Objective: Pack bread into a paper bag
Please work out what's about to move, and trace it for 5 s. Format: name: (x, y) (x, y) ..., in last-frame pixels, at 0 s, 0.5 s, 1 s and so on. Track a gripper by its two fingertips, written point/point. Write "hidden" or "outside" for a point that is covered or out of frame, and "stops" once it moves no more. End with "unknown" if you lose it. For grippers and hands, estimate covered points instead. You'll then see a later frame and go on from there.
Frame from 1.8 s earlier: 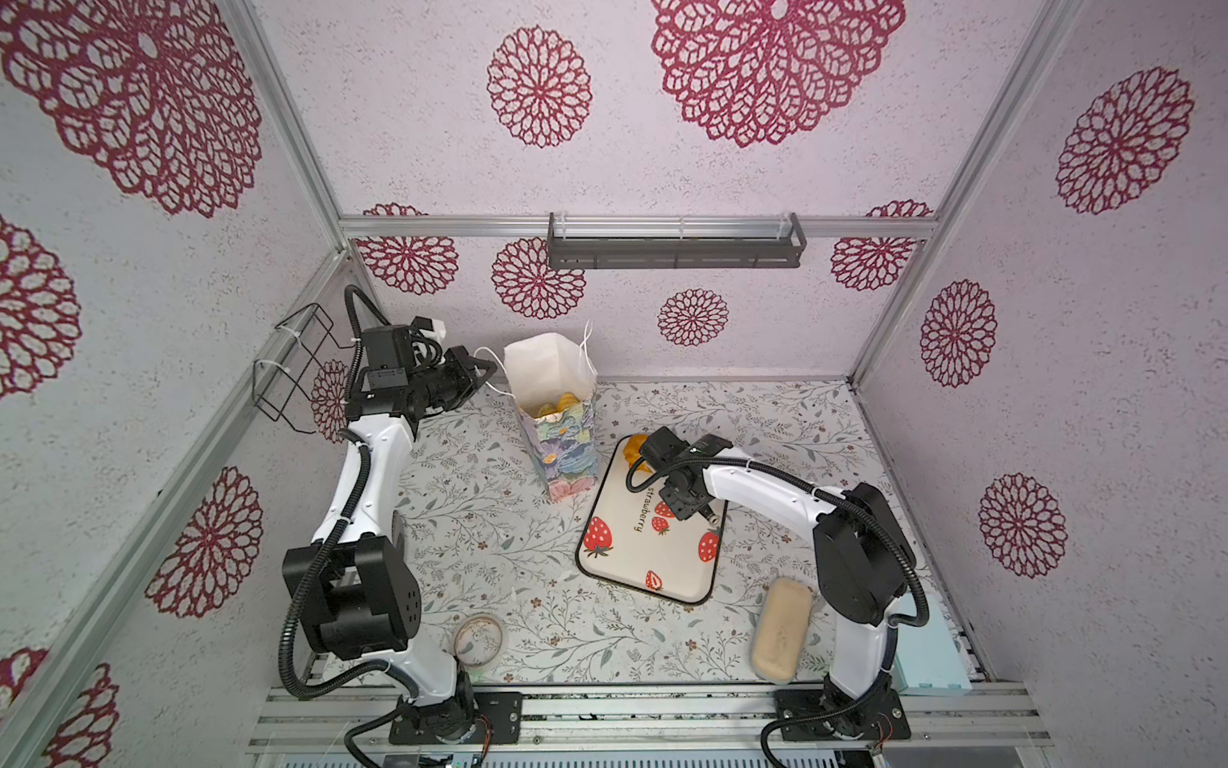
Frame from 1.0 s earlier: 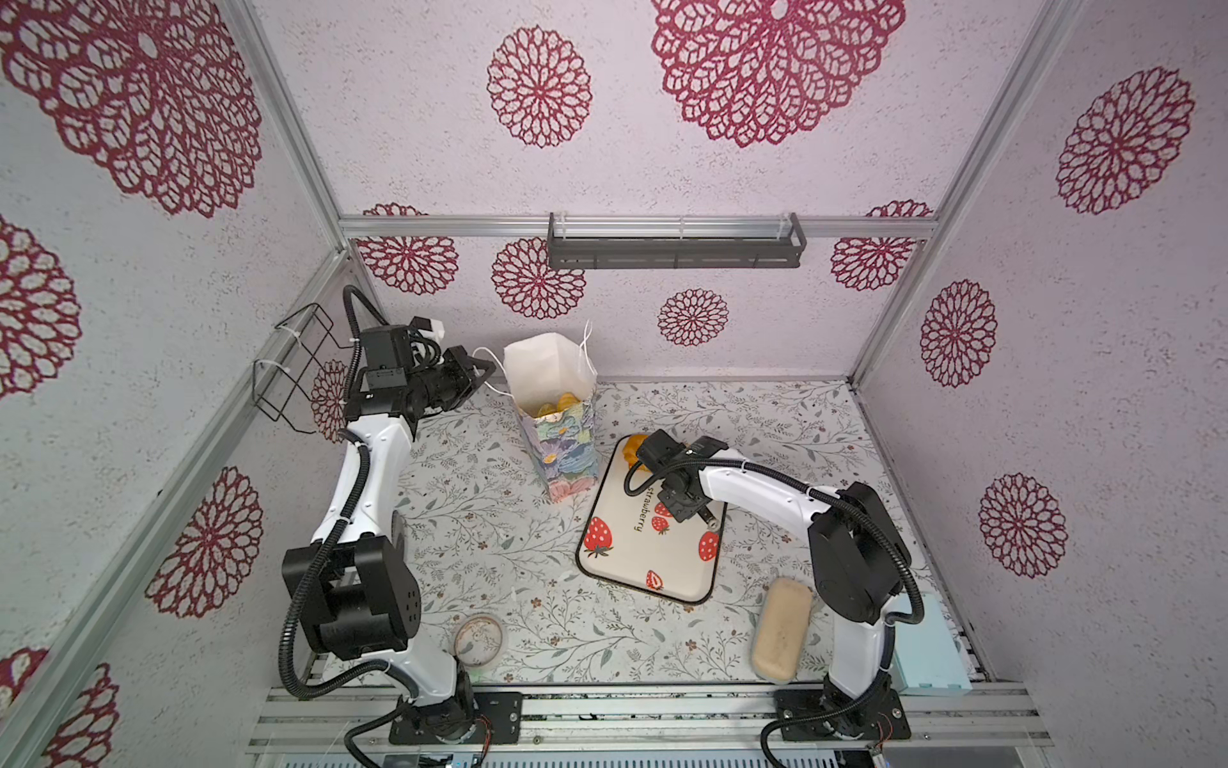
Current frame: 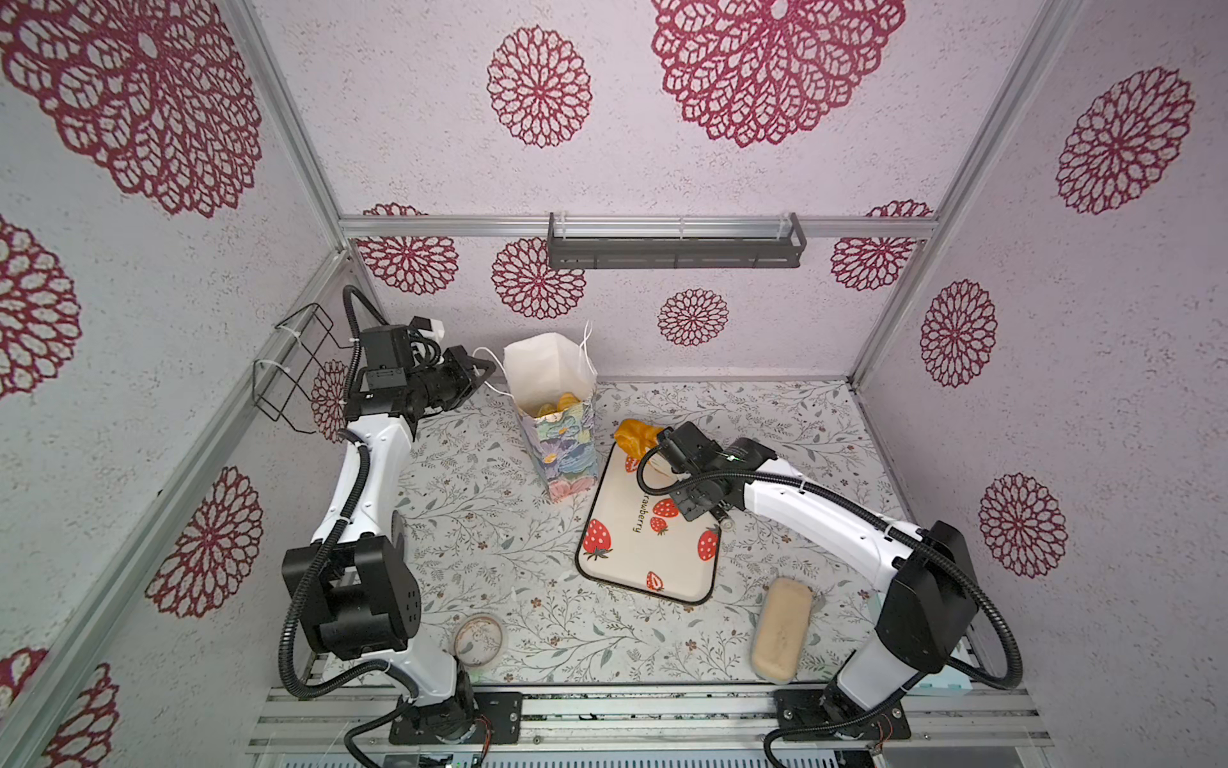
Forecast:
golden bread loaf: (650, 449) (642, 417) (630, 386) (602, 349) (565, 327) (541, 332) (538, 344) (542, 356) (544, 368) (540, 386) (541, 386)
tongs with white slotted tips: (683, 478) (678, 458) (669, 433) (646, 398) (613, 376) (588, 374) (582, 383) (584, 392) (586, 400) (595, 386) (619, 381)
robot's right gripper: (690, 495)/(699, 490) (684, 474)/(694, 470) (671, 453)/(682, 448) (648, 415)/(658, 411) (612, 393)/(622, 389) (586, 393)/(595, 390) (586, 390)/(595, 387) (585, 401)/(593, 398) (585, 417)/(600, 413) (586, 403)/(604, 398) (605, 397)/(623, 392)

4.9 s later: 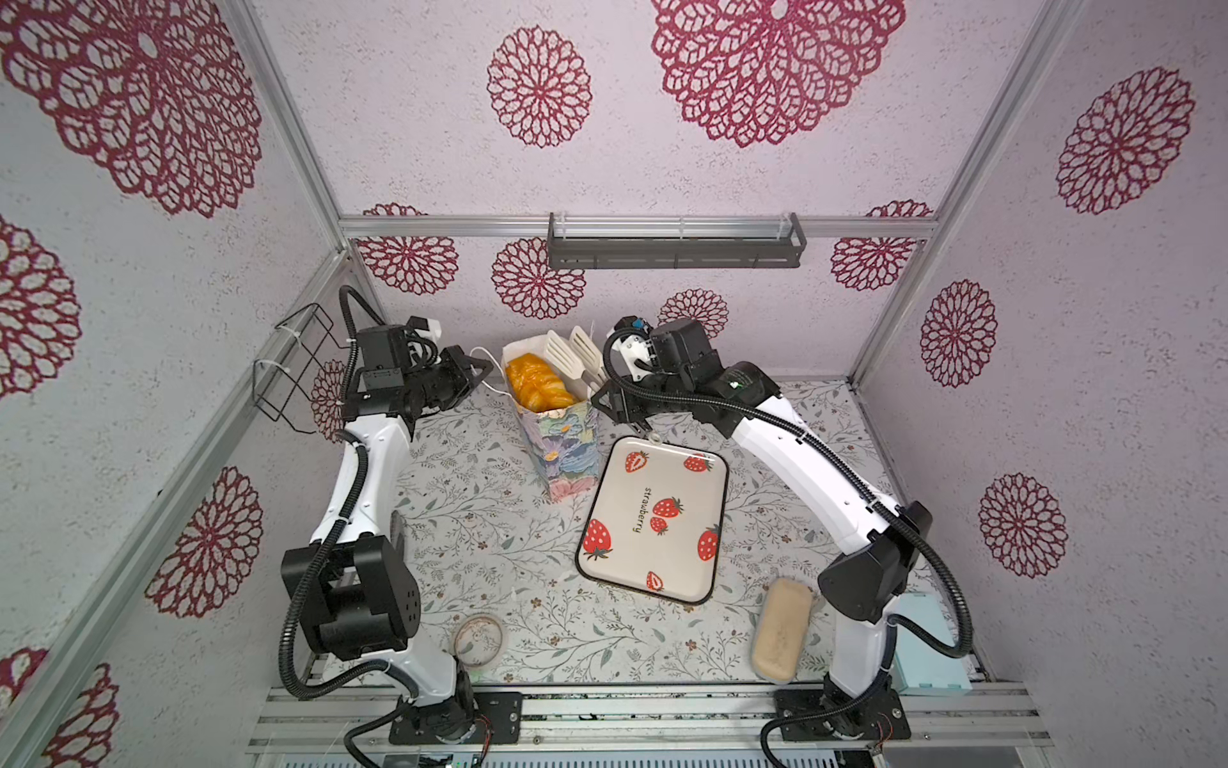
tongs with white slotted tips: (601, 380) (671, 381) (743, 398) (777, 428) (776, 444) stops
robot's left gripper: (490, 366)/(491, 365) (477, 377)/(499, 354) (486, 379)/(523, 358) (462, 406)/(507, 387) (447, 445)/(495, 424) (426, 478)/(470, 449) (429, 474)/(474, 448) (429, 475)/(475, 449) (428, 466)/(474, 441) stops
robot's right gripper: (594, 400)/(612, 395) (653, 393)/(673, 388) (741, 409)/(761, 411) (768, 444)/(788, 450) (768, 464)/(787, 469) (763, 466)/(781, 470) (759, 469)/(778, 472) (756, 463)/(778, 465) (751, 463)/(785, 467) (751, 470)/(794, 476) (765, 453)/(810, 462)

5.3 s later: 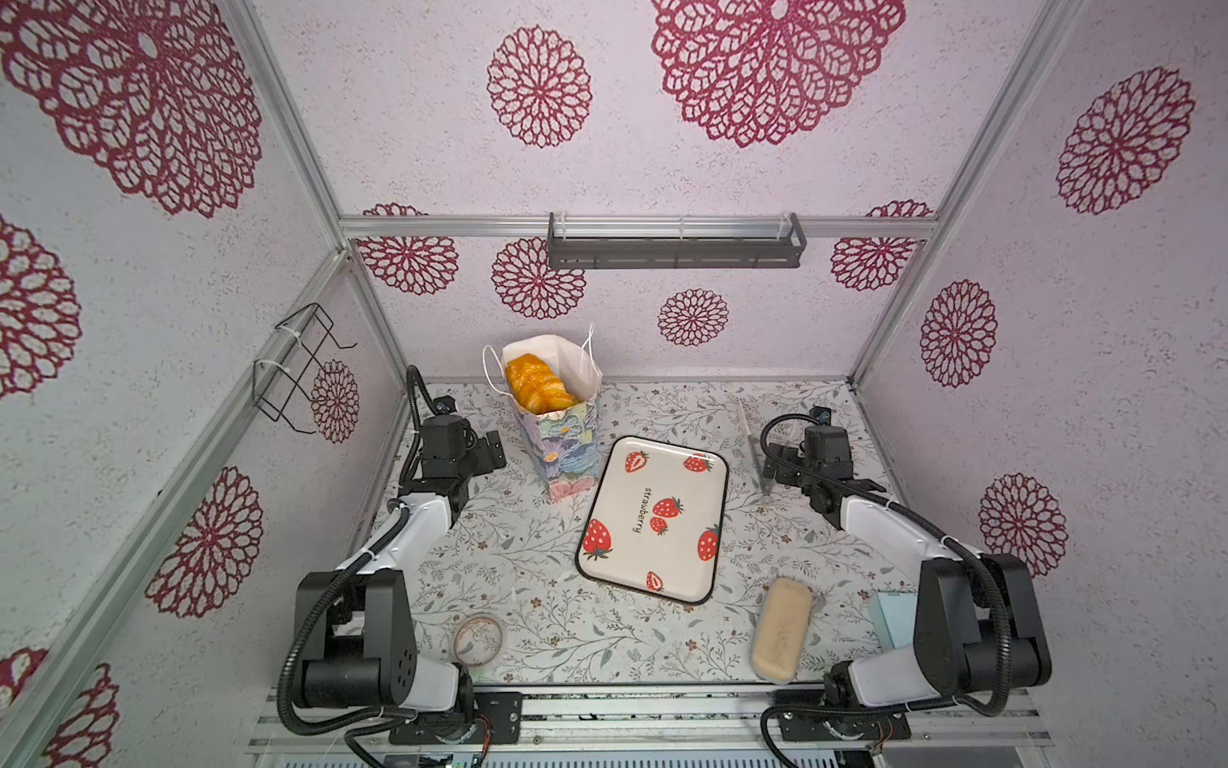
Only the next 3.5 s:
robot's left gripper: (448, 450)/(496, 439) (444, 460)/(492, 455) (443, 463)/(490, 459) (442, 479)/(488, 476) stops
robot's right gripper: (771, 454)/(817, 463) (775, 464)/(823, 468) (776, 469)/(823, 472) (781, 483)/(829, 484) stops

